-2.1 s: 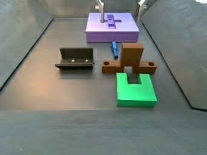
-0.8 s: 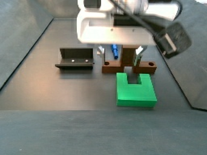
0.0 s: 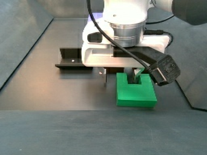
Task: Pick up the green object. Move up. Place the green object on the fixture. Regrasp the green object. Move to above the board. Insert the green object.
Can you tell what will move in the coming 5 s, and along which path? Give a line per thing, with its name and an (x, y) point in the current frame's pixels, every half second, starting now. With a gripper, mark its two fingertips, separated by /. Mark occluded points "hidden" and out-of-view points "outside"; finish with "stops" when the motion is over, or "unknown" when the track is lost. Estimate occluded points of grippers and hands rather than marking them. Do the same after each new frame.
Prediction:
green U-shaped block: (135, 90) (135, 90) (133, 91) (133, 89) (132, 88) (130, 86) (126, 78) (121, 67) (111, 57) (103, 49) (95, 44)
gripper: (105, 80)/(131, 81) (105, 79)/(131, 81) (112, 80)/(124, 80) (112, 78)/(124, 79) (112, 77)/(124, 78) (111, 77)/(122, 77) (111, 64)/(123, 65) (101, 56)/(114, 57) (91, 45)/(104, 47) (83, 36)/(96, 37) (76, 30)/(89, 31)

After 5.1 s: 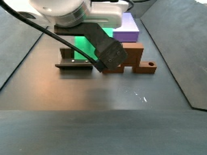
green U-shaped block: (93, 43) (89, 41) (79, 49) (75, 51) stops
gripper: (74, 29)/(87, 30) (70, 26)/(82, 27) (63, 29)/(74, 31) (61, 36)/(71, 38) (53, 36)/(76, 40) (46, 31)/(69, 35) (46, 32)/(68, 35) (45, 33)/(67, 34) (44, 33)/(68, 34) (48, 31)/(72, 32) (46, 35)/(70, 37)

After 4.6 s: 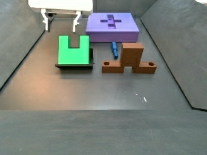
green U-shaped block: (74, 51) (74, 51) (74, 51) (74, 51) (74, 50) (74, 48) (73, 48) (66, 13) hidden hidden hidden
gripper: (48, 31)/(72, 32) (46, 36)/(70, 38) (51, 42)/(74, 44) (55, 43)/(70, 43) (58, 42)/(69, 43) (60, 40)/(70, 41) (58, 39)/(68, 40) (49, 3)/(61, 4) outside outside outside

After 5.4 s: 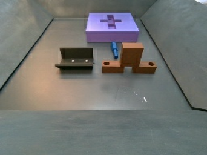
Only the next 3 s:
green U-shaped block: hidden hidden (112, 1) (112, 5) (111, 10) (112, 12) (113, 13)
gripper: outside outside outside outside (98, 2)/(106, 2) (100, 3)/(108, 4) (100, 7)/(108, 8)

